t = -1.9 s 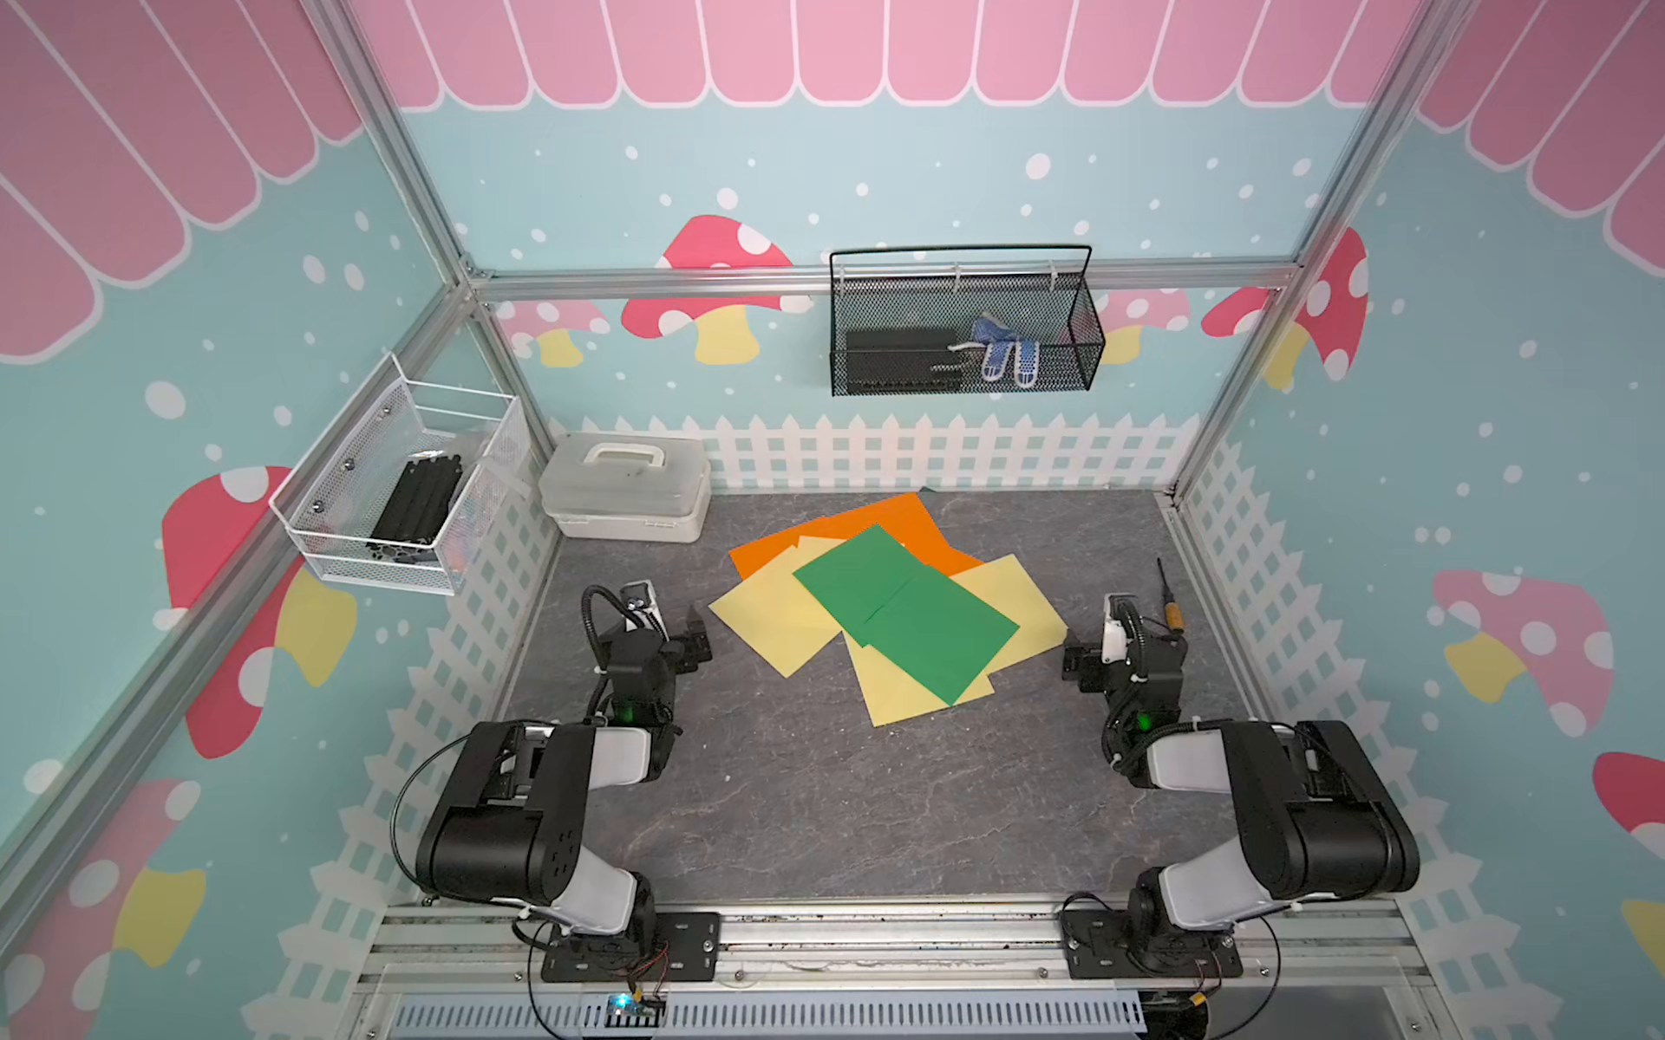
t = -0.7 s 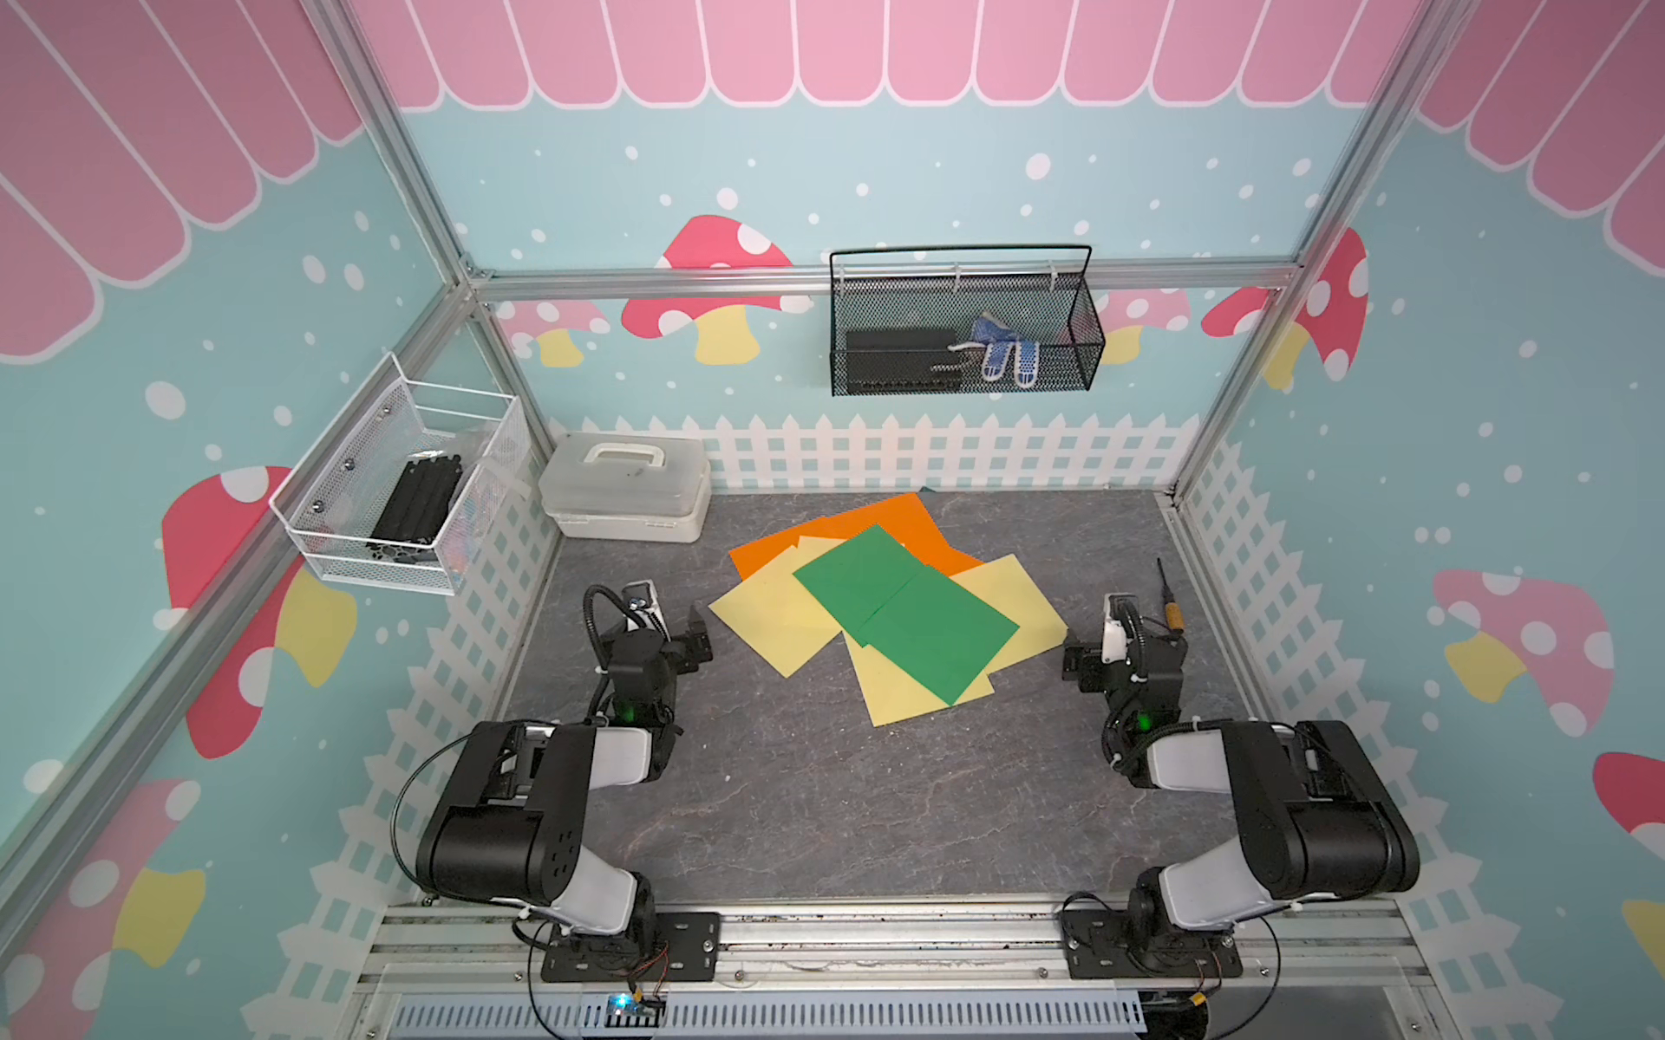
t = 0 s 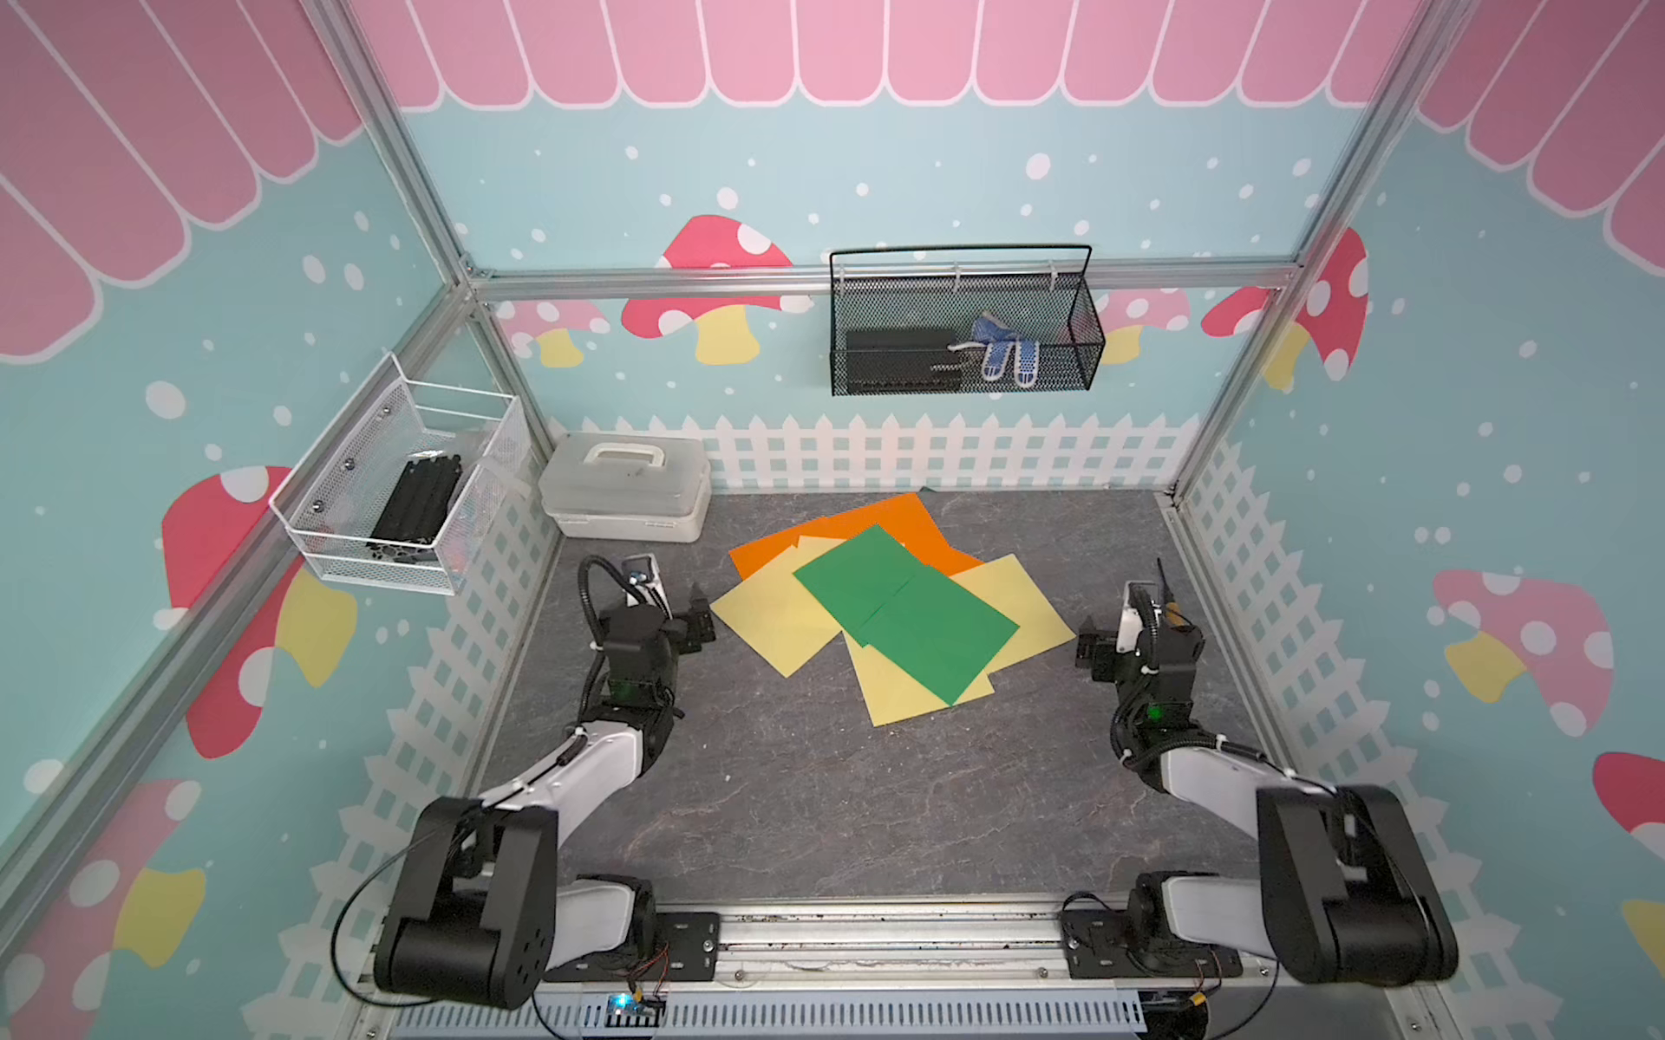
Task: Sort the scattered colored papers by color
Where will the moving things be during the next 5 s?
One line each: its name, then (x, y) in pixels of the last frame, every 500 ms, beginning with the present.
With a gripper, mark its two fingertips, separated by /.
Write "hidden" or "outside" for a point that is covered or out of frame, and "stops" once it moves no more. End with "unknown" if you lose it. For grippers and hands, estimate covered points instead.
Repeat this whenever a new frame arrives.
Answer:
robot's left gripper: (633, 599)/(697, 590) (727, 576)/(773, 570) (881, 577)/(910, 577) (891, 615)/(918, 615) (884, 624)/(911, 624) stops
robot's right gripper: (1088, 621)/(1156, 624) (1077, 546)/(1134, 554) (995, 600)/(1031, 620) (974, 623)/(1002, 649) (967, 627)/(993, 654) (972, 630)/(997, 659) (972, 626)/(995, 654) (967, 620)/(985, 647) (971, 622)/(983, 655) (971, 605)/(975, 639) (974, 590)/(973, 623)

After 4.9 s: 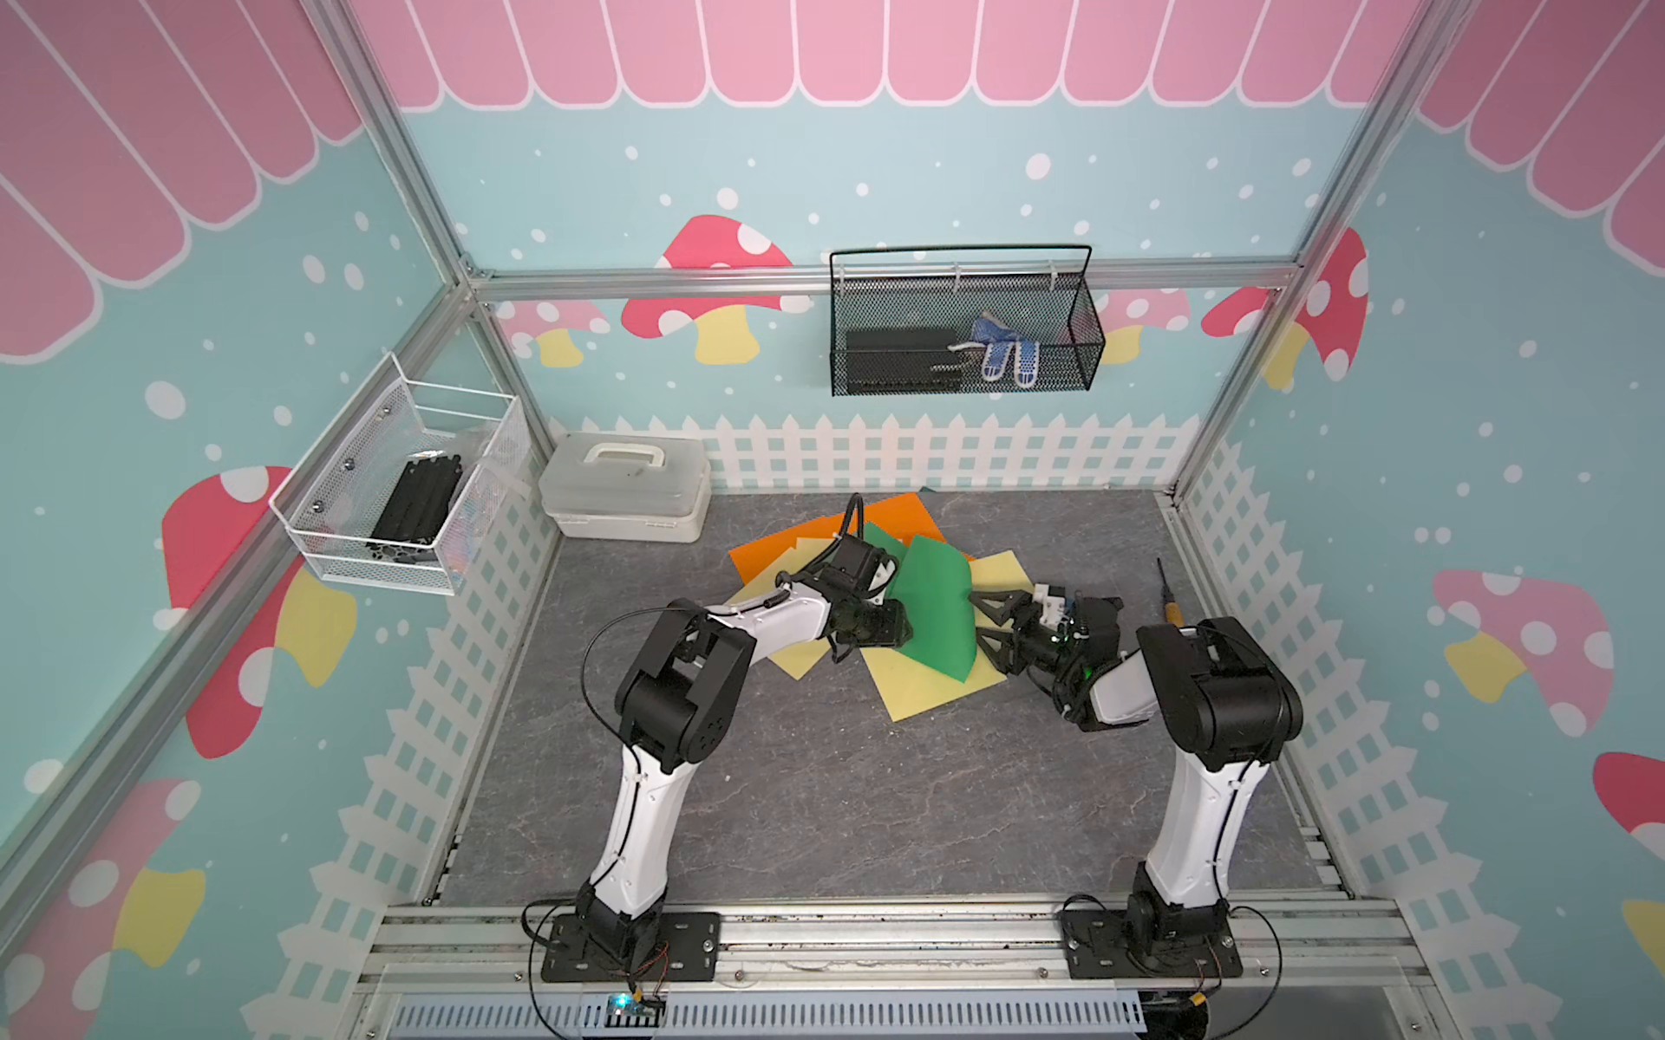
green paper: (937, 611) (950, 614) (951, 615) (949, 619) (944, 623) (912, 625) (864, 626) (758, 680) (691, 690) (684, 735) (676, 761)
robot's left gripper: (887, 636)/(911, 636) (888, 636)/(911, 636) (888, 636)/(911, 635) (889, 635)/(912, 635) (882, 646)/(906, 646) (850, 591)/(880, 592) (778, 549)/(821, 552) (744, 549)/(793, 552) (726, 542)/(777, 543) (736, 560)/(786, 562) (718, 559)/(768, 557)
robot's right gripper: (972, 595)/(972, 629) (975, 590)/(974, 614) (965, 604)/(974, 620) (959, 642)/(966, 650) (970, 646)/(970, 646) (964, 629)/(964, 629) (886, 630)/(886, 630) (753, 676)/(753, 676) (687, 675)/(687, 675) (721, 764)/(721, 764) (714, 756)/(714, 757)

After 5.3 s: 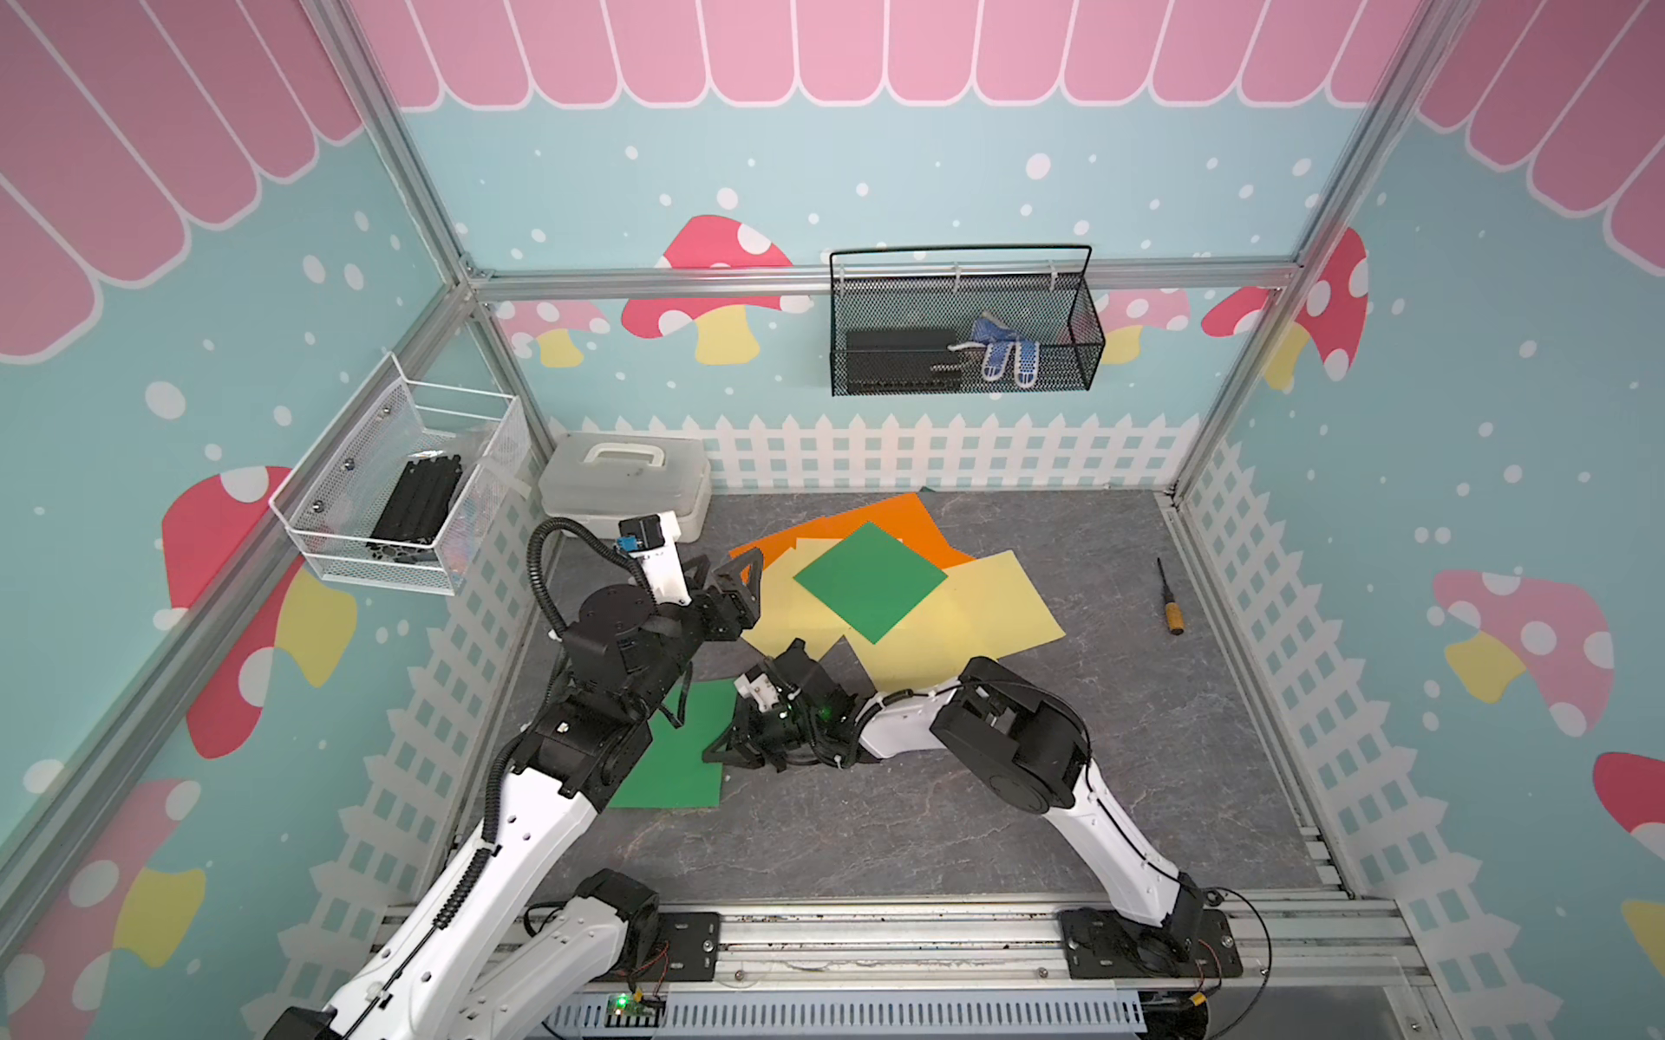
yellow paper: (794, 611) (794, 611) (794, 611) (794, 611) (794, 611) (794, 611) (794, 611) (794, 611) (796, 618) (807, 643) (811, 647)
robot's left gripper: (710, 558)/(759, 554) (705, 562)/(755, 557) (704, 562)/(754, 557) (703, 562)/(753, 557) (728, 567)/(774, 561) (800, 530)/(819, 528) (829, 553)/(844, 552) (829, 570)/(843, 567) (828, 577)/(841, 575) (836, 597)/(849, 594) (840, 599)/(852, 596)
robot's right gripper: (703, 756)/(704, 756) (692, 761)/(694, 762) (693, 760)/(705, 766) (716, 763)/(731, 766) (808, 679)/(825, 684) (914, 573)/(931, 585) (942, 571)/(956, 584) (930, 566)/(943, 580) (921, 597)/(934, 612) stops

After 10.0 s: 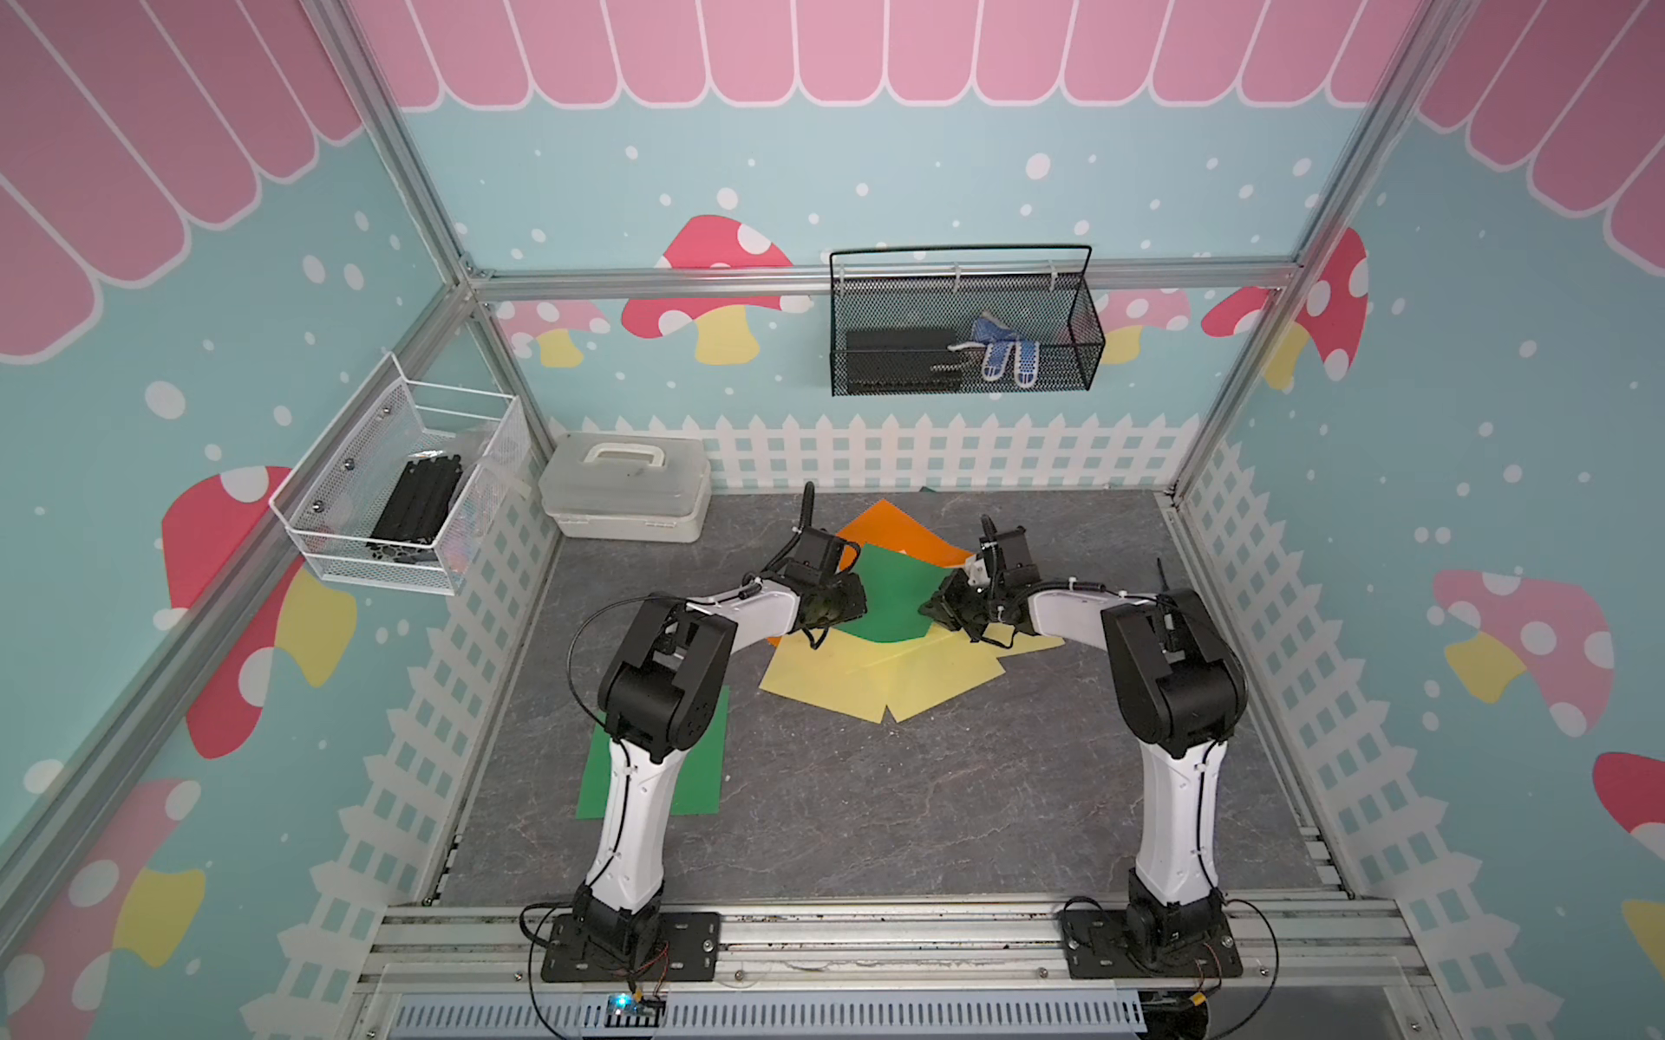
green paper: (890, 593) (884, 601) (868, 608) (831, 615) (756, 661) (681, 706) (654, 744) (657, 747) stops
robot's left gripper: (852, 606)/(863, 603) (840, 568)/(865, 562) (801, 543)/(833, 538) (733, 531)/(777, 525) (690, 531)/(742, 523) (684, 551)/(738, 543) (684, 556)/(738, 547) (678, 562)/(733, 554) stops
robot's right gripper: (921, 609)/(921, 609) (917, 608)/(918, 609) (881, 611)/(881, 611) (829, 601)/(829, 601) (704, 641)/(705, 641) (679, 697)/(679, 697) (685, 731)/(685, 731) (693, 739)/(694, 739) (694, 747)/(695, 747) (692, 748)/(697, 755) (707, 765)/(715, 772)

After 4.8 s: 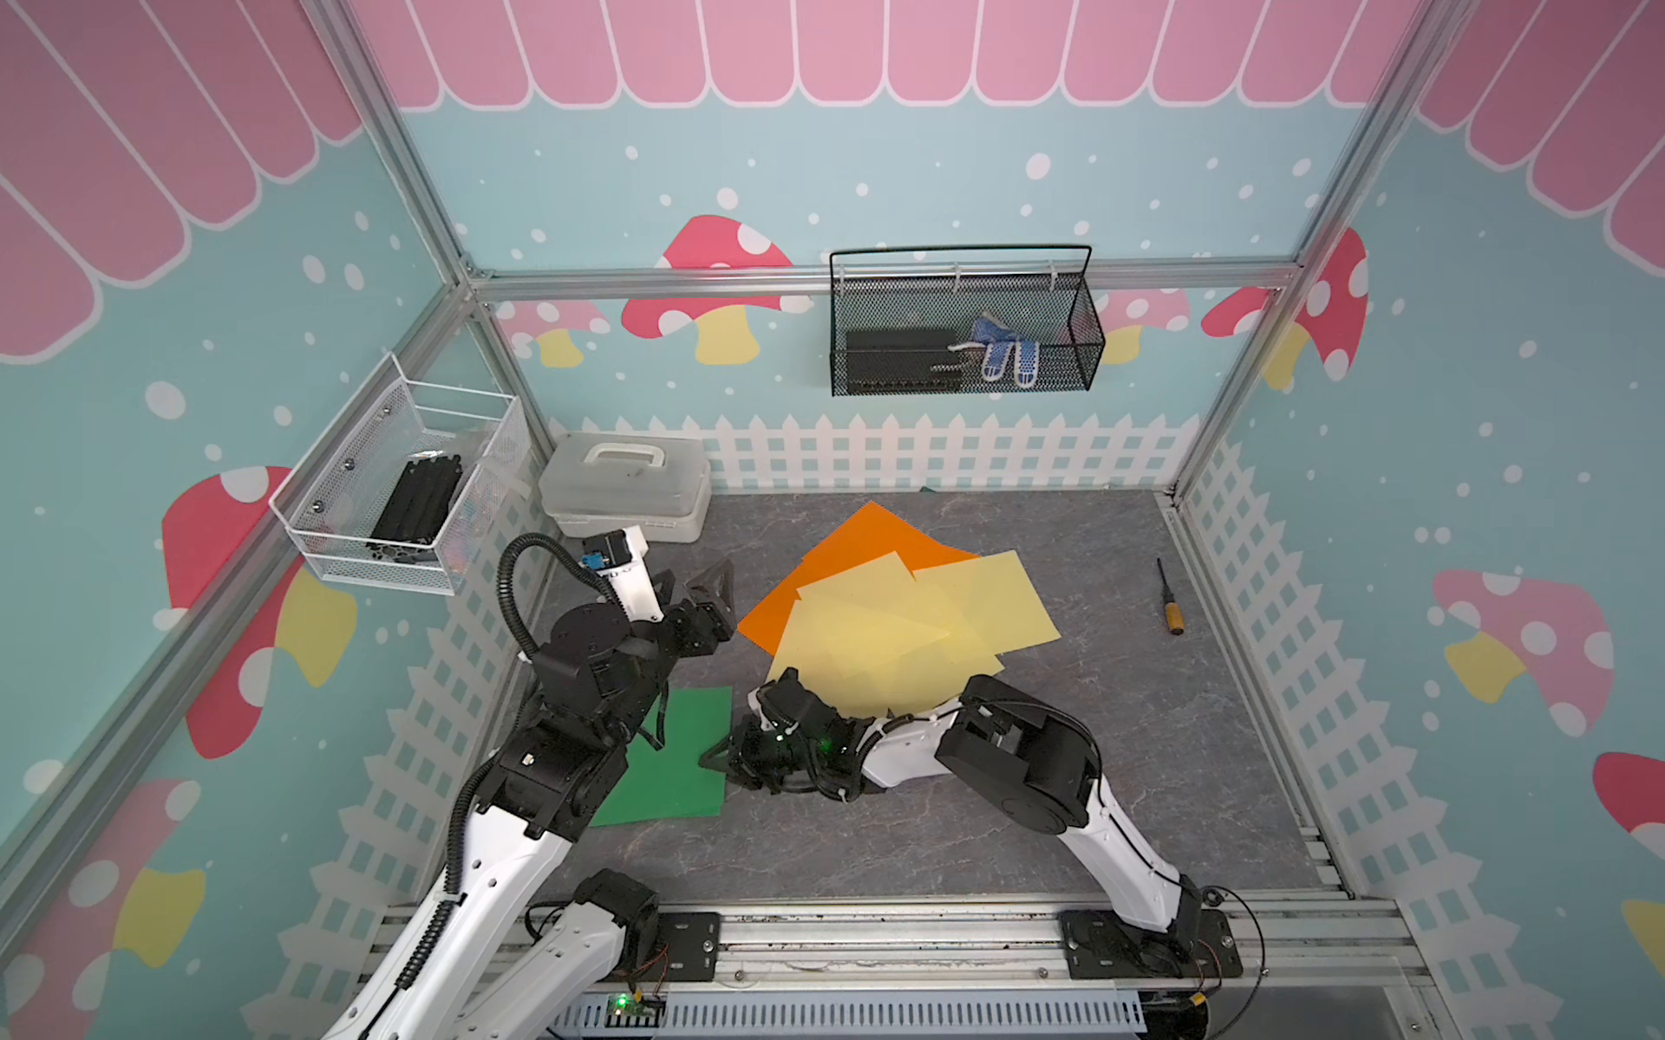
robot's left gripper: (674, 573)/(729, 564) (676, 575)/(731, 567) (675, 576)/(730, 568) (674, 578)/(729, 569) (698, 584)/(752, 575) (786, 590)/(803, 587) (820, 616)/(832, 612) (829, 633)/(839, 629) (840, 630)/(849, 626) stops
robot's right gripper: (701, 760)/(708, 767) (704, 770)/(714, 777) (696, 767)/(706, 771) (721, 782)/(731, 785) (781, 762)/(793, 764) (930, 590)/(951, 600) (931, 550)/(946, 561) (931, 593)/(945, 603) (936, 604)/(951, 612) (943, 611)/(958, 619) (946, 622)/(962, 629)

